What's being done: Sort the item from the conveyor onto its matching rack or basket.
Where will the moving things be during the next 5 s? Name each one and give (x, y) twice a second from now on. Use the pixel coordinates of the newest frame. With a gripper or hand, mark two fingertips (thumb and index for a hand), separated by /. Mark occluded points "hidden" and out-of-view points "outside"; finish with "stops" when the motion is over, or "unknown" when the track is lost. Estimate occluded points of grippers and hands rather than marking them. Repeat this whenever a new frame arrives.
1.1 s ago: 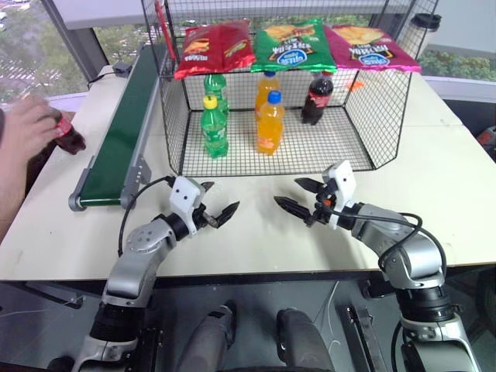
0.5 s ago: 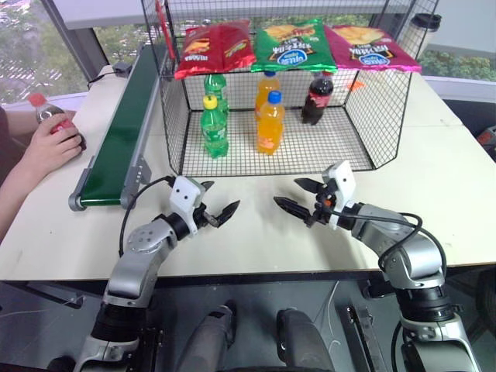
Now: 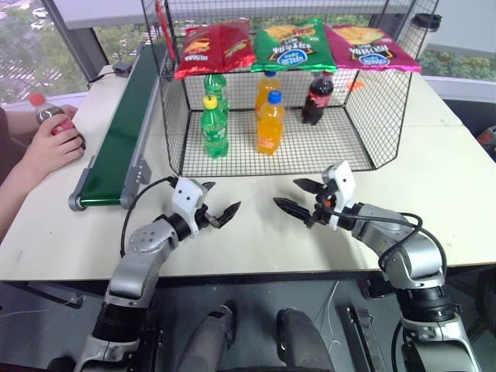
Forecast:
cola bottle with red cap: (59, 126) (65, 79) (136, 40) (134, 53) (126, 71) (116, 92) (104, 120) (91, 143) (103, 136) (178, 149) (252, 162)
left gripper: (215, 183)/(241, 202) (215, 183)/(241, 201) (212, 180)/(238, 198) (183, 164)/(214, 176) (101, 139)/(141, 135) (80, 145)/(119, 141) (86, 151)/(123, 148) (89, 157)/(126, 154) (101, 146)/(136, 144) (172, 157)/(203, 167) (242, 168)/(270, 191)
right gripper: (293, 181)/(273, 198) (292, 181)/(272, 198) (291, 180)/(271, 198) (286, 173)/(267, 193) (275, 157)/(256, 180) (267, 155)/(249, 180) (268, 154)/(250, 179) (271, 155)/(252, 180) (272, 154)/(254, 179) (275, 141)/(254, 168) (277, 129)/(255, 156)
hand on the left: (67, 116)/(78, 131) (77, 72)/(90, 88) (117, 38)/(124, 46) (6, 82)/(21, 83) outside outside outside outside outside outside outside

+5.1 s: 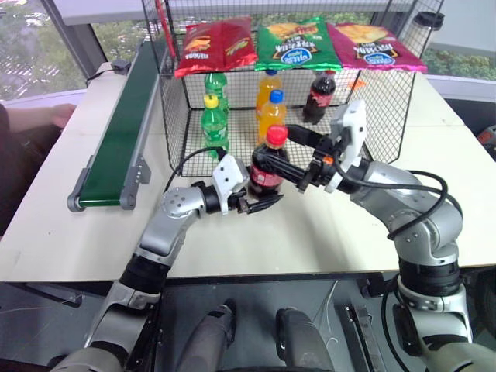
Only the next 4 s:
cola bottle with red cap: (267, 164) (272, 168) (284, 165) (319, 139) (330, 130) stops
left gripper: (257, 170)/(284, 195) (260, 169)/(287, 198) (260, 171)/(285, 202) (243, 181)/(262, 209) (230, 169)/(255, 191) (227, 170)/(253, 192) (227, 174)/(253, 196) (227, 182)/(253, 202) (222, 188)/(247, 206)
right gripper: (277, 126)/(255, 154) (275, 129)/(258, 149) (281, 128)/(269, 139) (322, 102)/(308, 111) (335, 97)/(323, 102) (340, 95)/(321, 101) (356, 97)/(326, 107) (349, 135)/(319, 147) (302, 184)/(280, 197)

